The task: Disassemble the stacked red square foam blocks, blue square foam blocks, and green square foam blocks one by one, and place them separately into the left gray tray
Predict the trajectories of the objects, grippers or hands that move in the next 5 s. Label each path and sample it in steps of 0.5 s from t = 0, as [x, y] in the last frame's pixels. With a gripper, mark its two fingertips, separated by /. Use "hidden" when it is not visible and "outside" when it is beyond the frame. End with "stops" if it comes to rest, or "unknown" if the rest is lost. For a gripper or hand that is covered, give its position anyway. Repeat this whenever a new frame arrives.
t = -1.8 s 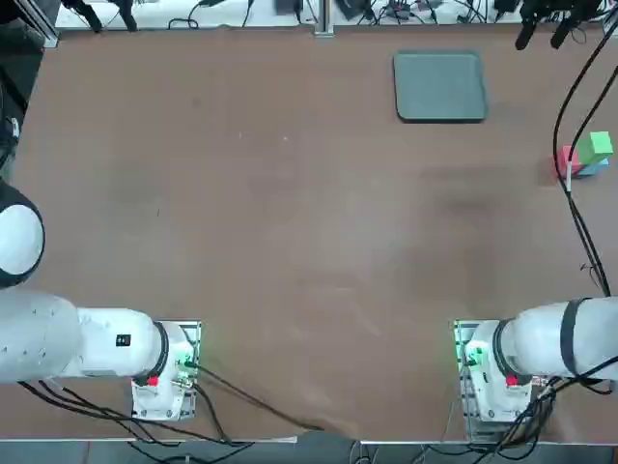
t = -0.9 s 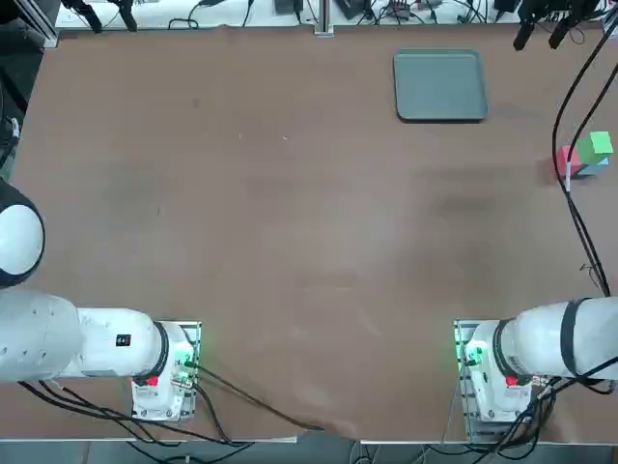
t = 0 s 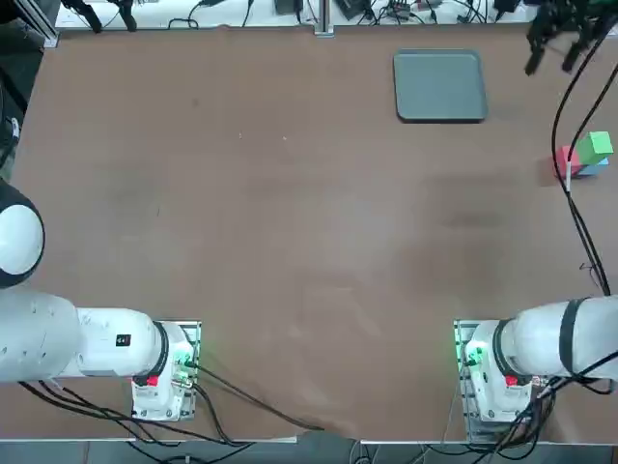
right gripper: [529, 72]/[566, 70] [552, 102]/[586, 102] [572, 126]/[603, 128] [585, 131]/[612, 134] [590, 136]/[616, 139] [588, 140]/[614, 142] [587, 142]/[613, 144] [586, 143]/[612, 145] [585, 144]/[612, 146] [582, 149]/[609, 150] [579, 152]/[605, 153]

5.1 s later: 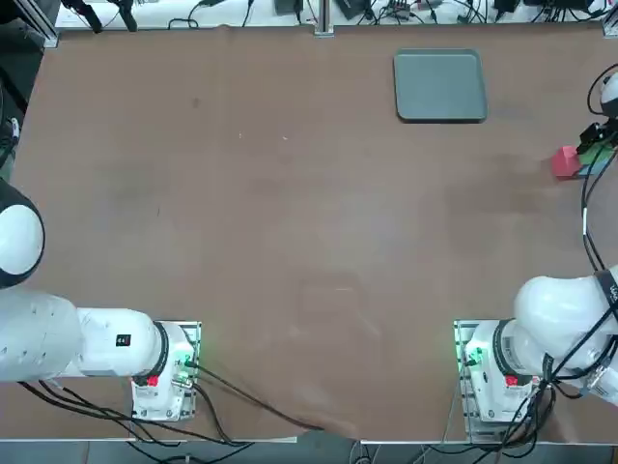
green foam block: [594, 148] [592, 145] [565, 113] [538, 82] [514, 69] [493, 74] [475, 79] [471, 82] stops
right gripper: [578, 153]/[604, 153] [576, 149]/[602, 149] [551, 117]/[576, 114] [525, 85]/[551, 79] [502, 72]/[527, 64] [482, 77]/[504, 71] [465, 81]/[486, 76] [461, 83]/[482, 80] [462, 78]/[484, 79] [473, 64]/[496, 65] [510, 59]/[539, 58]

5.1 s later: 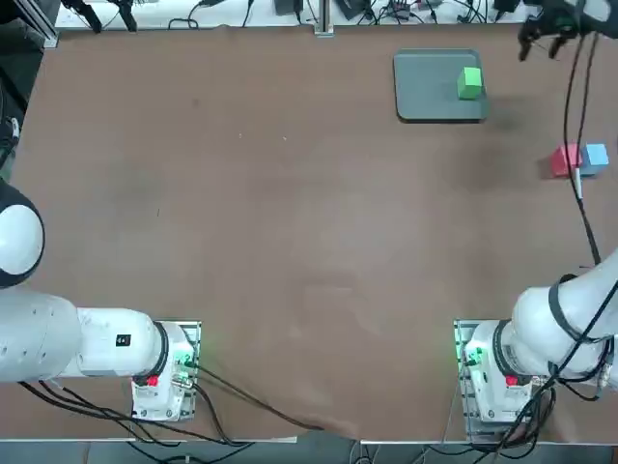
red foam block: [566, 160] [566, 160] [566, 160] [566, 160] [566, 160] [566, 160] [566, 161] [564, 161] [564, 161] [564, 160] [568, 107]
right gripper: [521, 59]/[551, 57] [564, 95]/[594, 93] [567, 133]/[595, 130] [562, 143]/[589, 140] [559, 148]/[586, 145] [556, 152]/[583, 150] [553, 155]/[581, 153] [550, 159]/[578, 156] [548, 160]/[577, 157] [547, 161]/[576, 158] [549, 111]/[581, 102]

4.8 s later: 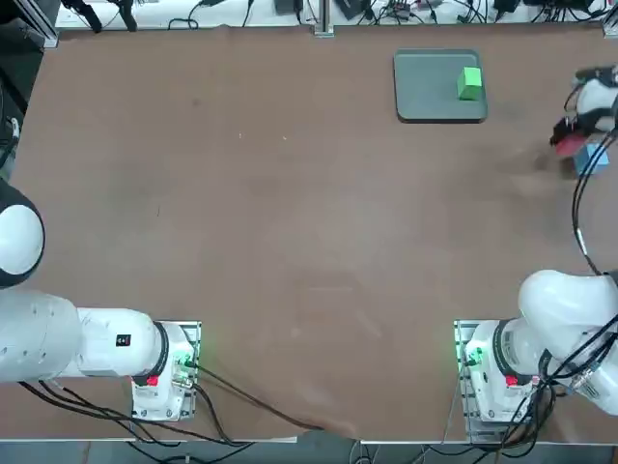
red foam block: [571, 142] [566, 72] [503, 61] [476, 73] [459, 80] [454, 83] [450, 85] [448, 90] [444, 92] [441, 93] [439, 93]
right gripper: [552, 143]/[582, 138] [547, 78]/[579, 67] [487, 66]/[517, 56] [462, 77]/[490, 68] [446, 84]/[473, 75] [440, 87]/[466, 78] [436, 90]/[463, 80] [435, 94]/[460, 86] [433, 92]/[457, 87] [432, 87]/[454, 86] [438, 73]/[462, 72]

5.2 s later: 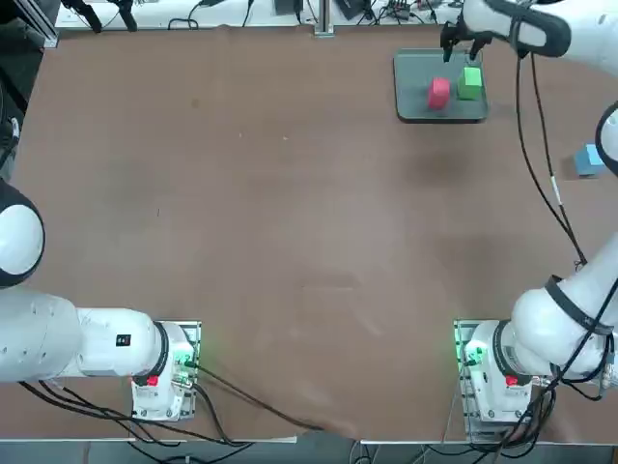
blue foam block: [591, 160] [591, 160] [591, 160] [591, 160] [591, 160] [591, 160] [591, 160] [590, 161] [592, 161] [595, 153] [589, 116]
right gripper: [446, 61]/[471, 59] [478, 55]/[508, 57] [530, 71]/[561, 72] [569, 103]/[599, 103] [584, 138]/[612, 138] [584, 147]/[611, 147] [582, 152]/[609, 152] [579, 159]/[607, 157] [577, 168]/[605, 161] [579, 162]/[606, 154] [573, 125]/[601, 115]

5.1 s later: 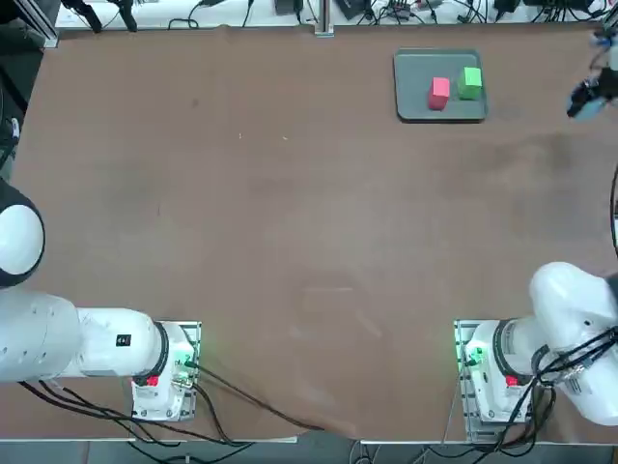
blue foam block: [586, 104] [546, 88] [528, 74] [520, 64] [511, 59] [482, 57] [449, 66] [424, 76] [419, 86] [416, 90] [412, 97]
right gripper: [571, 114]/[600, 103] [529, 97]/[558, 90] [510, 83]/[538, 81] [501, 72]/[528, 74] [493, 66]/[520, 70] [466, 63]/[491, 68] [435, 72]/[459, 75] [411, 81]/[434, 82] [407, 90]/[430, 89] [404, 93]/[427, 93] [401, 96]/[424, 97]

